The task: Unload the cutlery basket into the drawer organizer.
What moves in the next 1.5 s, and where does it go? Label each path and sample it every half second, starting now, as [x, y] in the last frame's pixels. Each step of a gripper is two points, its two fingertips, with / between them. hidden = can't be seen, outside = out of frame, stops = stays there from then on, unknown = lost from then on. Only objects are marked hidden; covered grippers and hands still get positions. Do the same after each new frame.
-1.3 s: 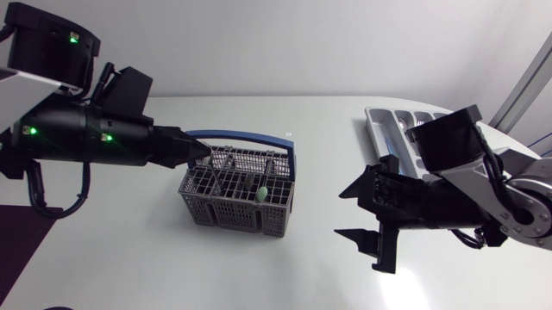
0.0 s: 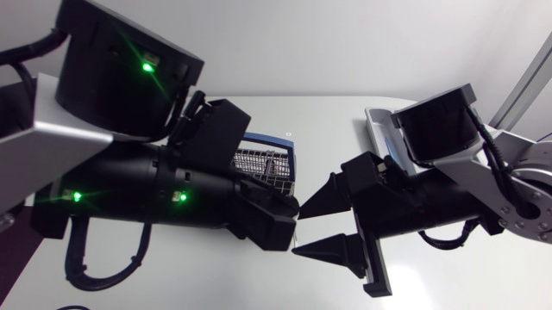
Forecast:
metal spoon: [292, 220] [297, 224] [314, 219] [336, 212]
robot's left gripper: [295, 219]/[296, 220] [301, 222]/[302, 222] [296, 200]/[296, 200] [243, 179]/[244, 179]
robot's right gripper: [290, 255]/[292, 219] [290, 243]/[290, 232] [296, 242]/[296, 241] [351, 221]/[351, 221]

